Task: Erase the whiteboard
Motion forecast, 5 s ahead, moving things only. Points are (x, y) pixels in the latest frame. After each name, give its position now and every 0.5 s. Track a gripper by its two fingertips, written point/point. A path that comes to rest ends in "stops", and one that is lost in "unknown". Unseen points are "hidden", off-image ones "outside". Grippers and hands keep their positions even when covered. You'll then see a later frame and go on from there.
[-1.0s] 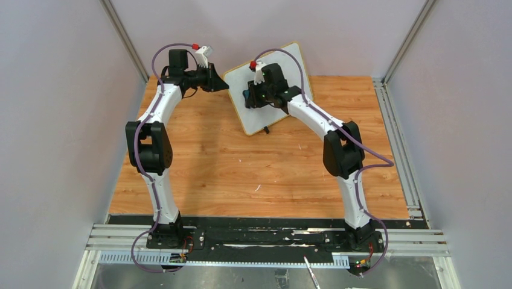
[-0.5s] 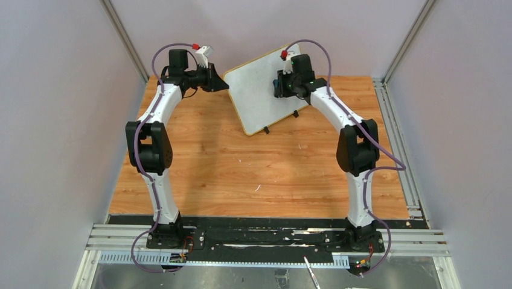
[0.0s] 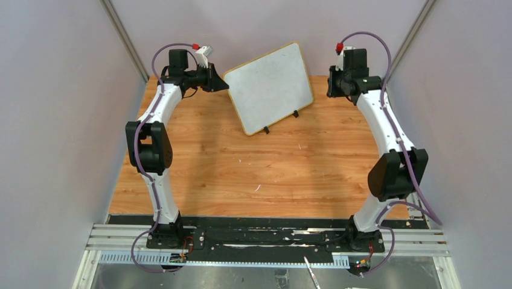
blue and black eraser: (330, 86) (333, 141) (332, 166) (331, 171) stops
left gripper: (229, 88)/(227, 85) (228, 88)/(227, 85) (228, 89)/(226, 86) (228, 89)/(226, 86) (229, 91)/(225, 84) (232, 95)/(222, 77) (222, 99)/(210, 76) (192, 108)/(182, 87) (187, 137)/(180, 114) (191, 148)/(183, 127) (197, 152)/(189, 133)
right gripper: (328, 94)/(331, 80) (330, 147)/(335, 138) (329, 169)/(336, 164) (327, 172)/(339, 170) (327, 170)/(342, 169) (331, 167)/(343, 166) (333, 165)/(345, 164) (336, 165)/(348, 163) (339, 162)/(354, 162) (340, 166)/(356, 166) (339, 163)/(358, 163)

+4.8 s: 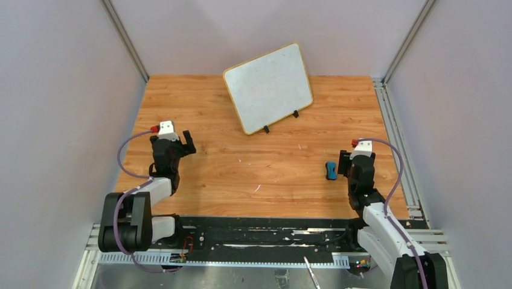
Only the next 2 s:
left gripper: (195, 151)/(186, 131) (200, 156)/(194, 137) stops
right gripper: (341, 170)/(357, 170) (336, 149)/(362, 149) (334, 145)/(364, 145) stops

